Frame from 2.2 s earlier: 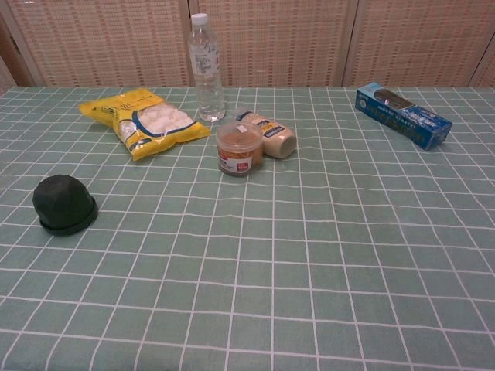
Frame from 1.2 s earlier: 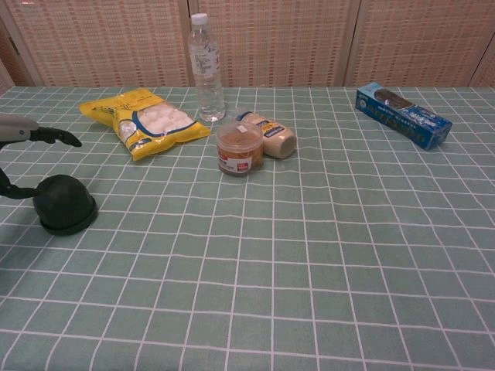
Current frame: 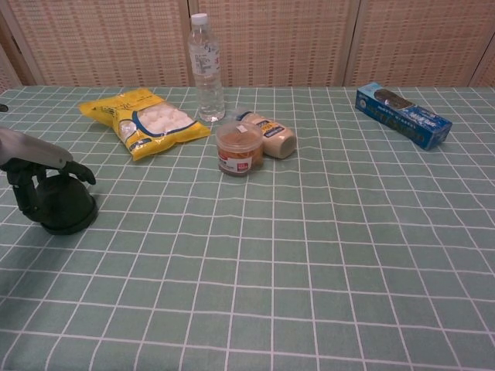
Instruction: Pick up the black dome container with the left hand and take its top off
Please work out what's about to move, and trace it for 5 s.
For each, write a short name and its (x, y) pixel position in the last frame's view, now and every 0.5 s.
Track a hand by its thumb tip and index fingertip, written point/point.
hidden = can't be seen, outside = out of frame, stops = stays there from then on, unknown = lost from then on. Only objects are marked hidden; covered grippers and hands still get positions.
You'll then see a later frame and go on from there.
black dome lid: (63, 202) (63, 202) (63, 204) (63, 203) (89, 181) (121, 132) (101, 145) (40, 163) (22, 161) (51, 183) (44, 192)
black round base with dice: (69, 214) (69, 215) (68, 216) (69, 216) (98, 192) (137, 140) (117, 154) (46, 173) (25, 171) (59, 195) (52, 204)
five-fingered robot hand: (46, 217)/(94, 183) (47, 220)/(90, 192) (48, 222)/(87, 194) (47, 224)/(88, 194) (75, 198)/(110, 169) (112, 148)/(132, 113) (90, 161)/(118, 128) (32, 179)/(61, 151) (16, 176)/(37, 147) (36, 199)/(75, 173) (28, 209)/(69, 184)

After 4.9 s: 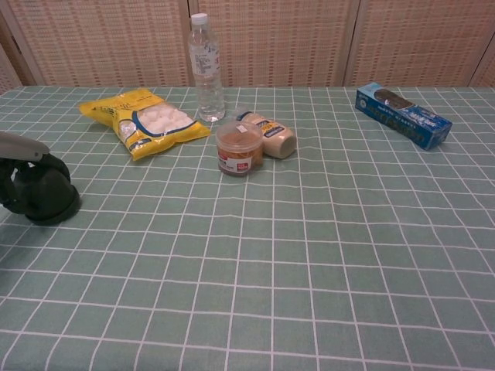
black dome lid: (45, 192) (42, 192) (39, 192) (43, 191) (43, 191) (43, 191) (41, 190) (45, 186) (32, 168) (10, 166) (0, 181)
five-fingered robot hand: (29, 209)/(70, 184) (25, 211)/(66, 185) (22, 213)/(70, 170) (26, 209)/(75, 167) (26, 209)/(72, 168) (26, 206)/(75, 164) (25, 202)/(69, 155) (28, 196)/(67, 147) (14, 176)/(50, 127) (0, 174)/(19, 125) (0, 183)/(11, 136)

